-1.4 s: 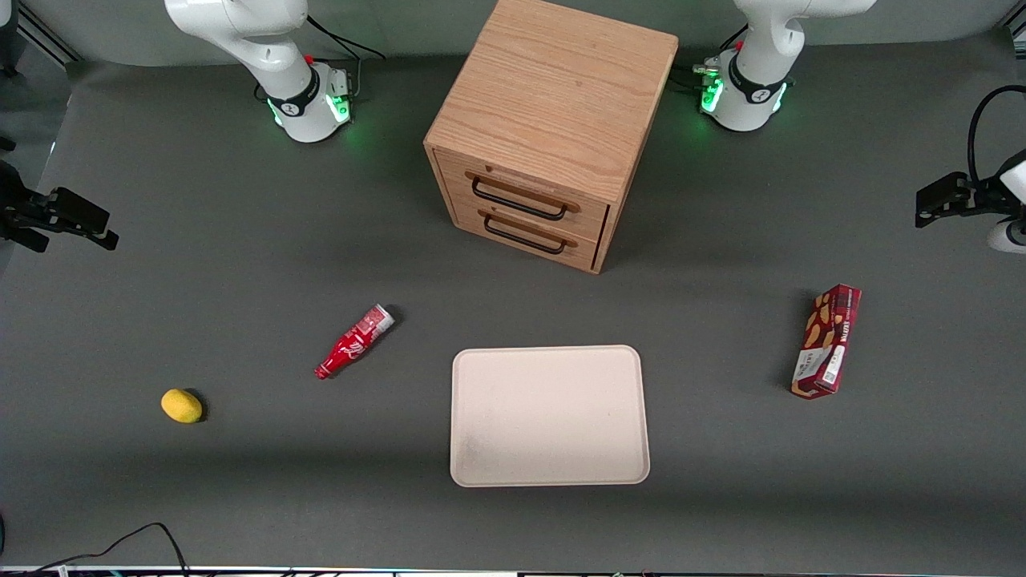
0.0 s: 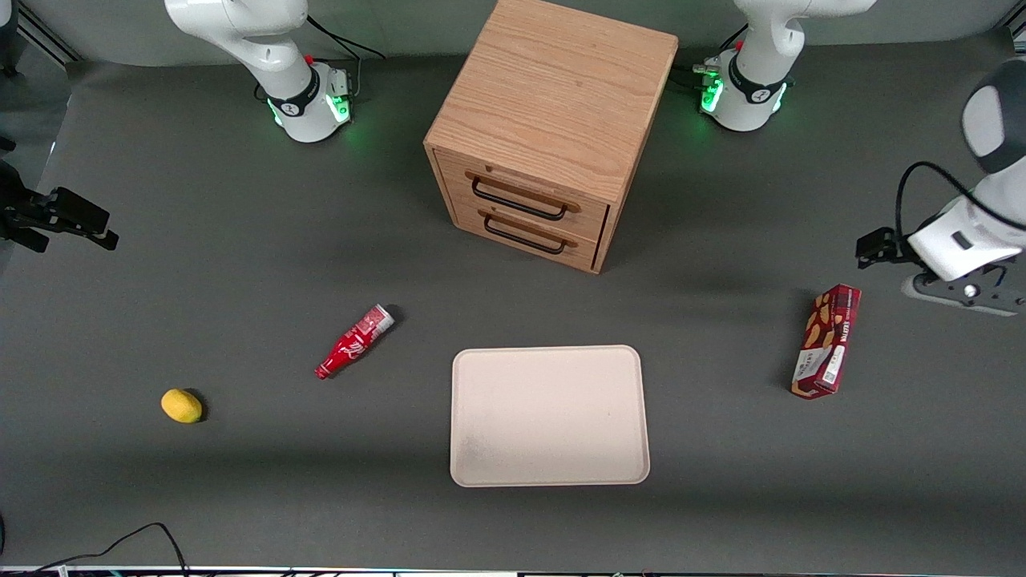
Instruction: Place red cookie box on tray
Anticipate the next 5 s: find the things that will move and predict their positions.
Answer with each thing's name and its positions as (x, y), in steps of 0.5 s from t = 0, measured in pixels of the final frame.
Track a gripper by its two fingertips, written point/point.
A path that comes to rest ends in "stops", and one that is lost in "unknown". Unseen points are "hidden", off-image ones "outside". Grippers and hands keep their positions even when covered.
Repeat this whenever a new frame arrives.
red cookie box: (826, 341) (826, 341) (826, 341) (826, 341) (826, 339) (827, 337) (861, 295) (914, 241) (842, 266) (693, 354) (656, 381)
gripper: (861, 264)/(922, 275) (836, 303)/(890, 322) (817, 329)/(864, 344) (806, 337)/(848, 351) (821, 345)/(827, 347) (822, 345)/(826, 346) (848, 308)/(851, 310) (913, 249)/(918, 251) (831, 278)/(836, 279) (691, 360)/(695, 360) (630, 399)/(634, 400)

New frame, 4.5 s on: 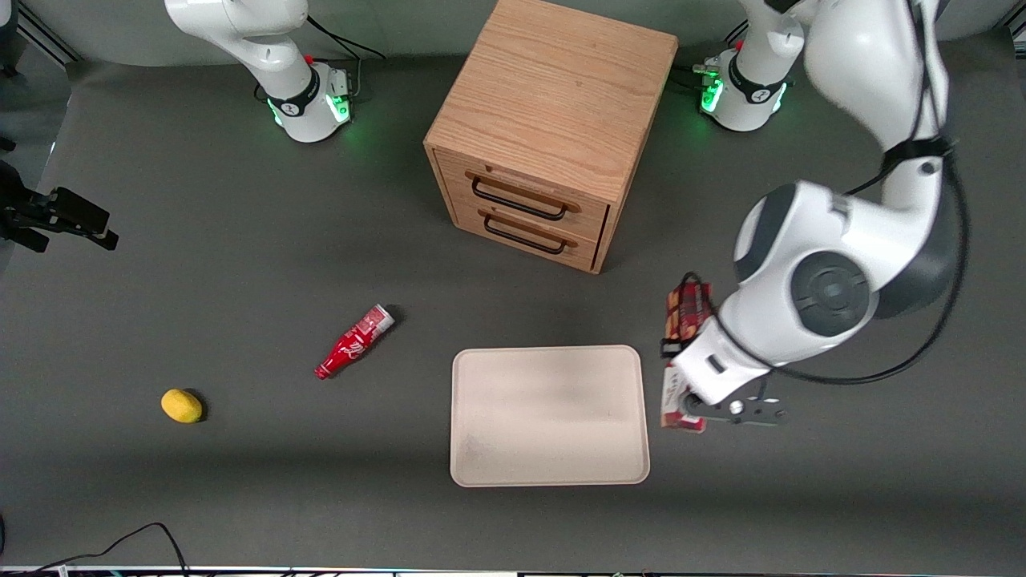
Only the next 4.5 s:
red cookie box: (688, 357) (654, 382) (621, 407) (615, 411) stops
gripper: (687, 362)/(692, 362) (630, 400)/(634, 401) (618, 415)/(622, 415) (610, 417)/(617, 417) (595, 417)/(634, 418) (592, 416)/(639, 418) (607, 400)/(657, 401) (709, 351)/(772, 357) (855, 289)/(922, 297) (917, 243)/(989, 250)

